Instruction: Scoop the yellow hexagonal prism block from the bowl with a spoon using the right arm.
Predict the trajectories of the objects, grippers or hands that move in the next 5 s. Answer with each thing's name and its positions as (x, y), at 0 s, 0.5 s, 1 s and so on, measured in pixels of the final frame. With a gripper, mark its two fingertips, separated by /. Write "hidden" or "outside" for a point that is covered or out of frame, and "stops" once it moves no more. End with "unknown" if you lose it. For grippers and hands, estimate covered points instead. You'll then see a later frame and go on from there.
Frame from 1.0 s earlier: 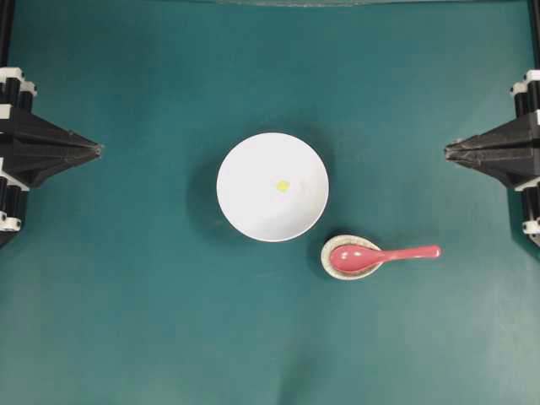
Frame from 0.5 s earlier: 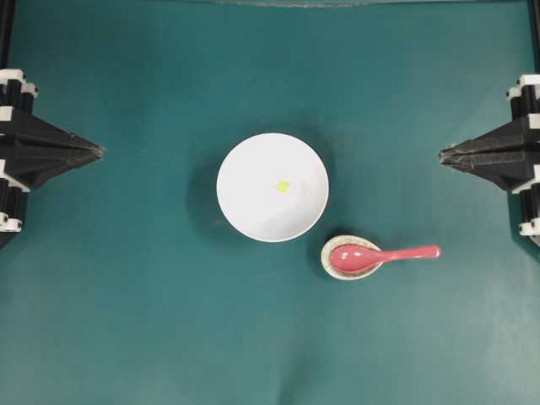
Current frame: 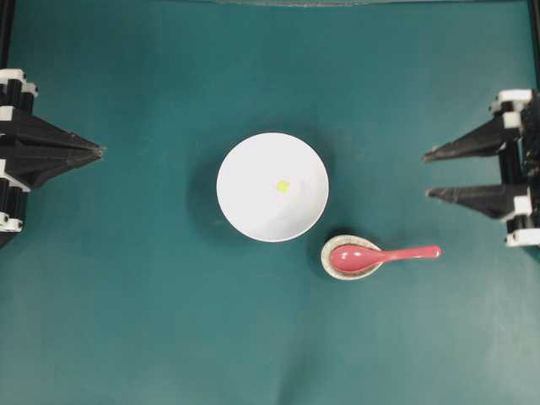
red spoon: (381, 256) (381, 256) (381, 256) (381, 256) (381, 256) (380, 256) (376, 249) (363, 232) (339, 202) (326, 190) (326, 177)
robot's right gripper: (436, 209)/(429, 148) (412, 240)/(404, 186) (406, 259)/(399, 209) (399, 275)/(394, 226) (399, 278)/(394, 232) (399, 275)/(395, 232) (395, 270)/(392, 241) (385, 245)/(384, 215) (354, 213)/(355, 183) (335, 198)/(339, 171) (332, 185)/(338, 158)

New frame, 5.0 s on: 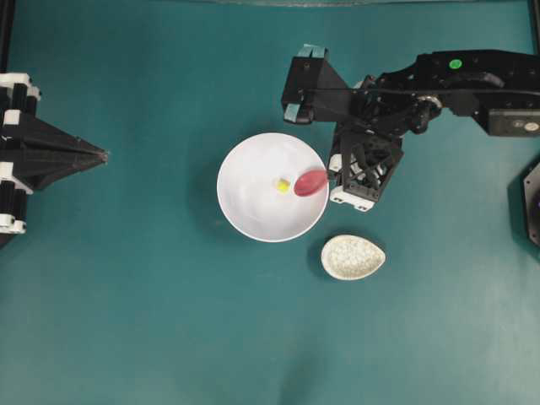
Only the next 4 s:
red spoon: (326, 177) (323, 178) (307, 181) (291, 176) (275, 172) (267, 170) (272, 172) (283, 161) (292, 153)
yellow hexagonal block: (283, 186) (283, 186) (268, 186) (254, 181) (240, 175) (233, 173) (236, 175) (249, 162) (259, 152)
robot's right gripper: (332, 185)/(338, 158) (327, 186)/(333, 160) (308, 189)/(314, 163) (284, 186)/(290, 160) (275, 182)/(281, 156) (270, 173)/(276, 146) (281, 184)/(286, 155) (309, 170)/(312, 136) (312, 169)/(315, 135)

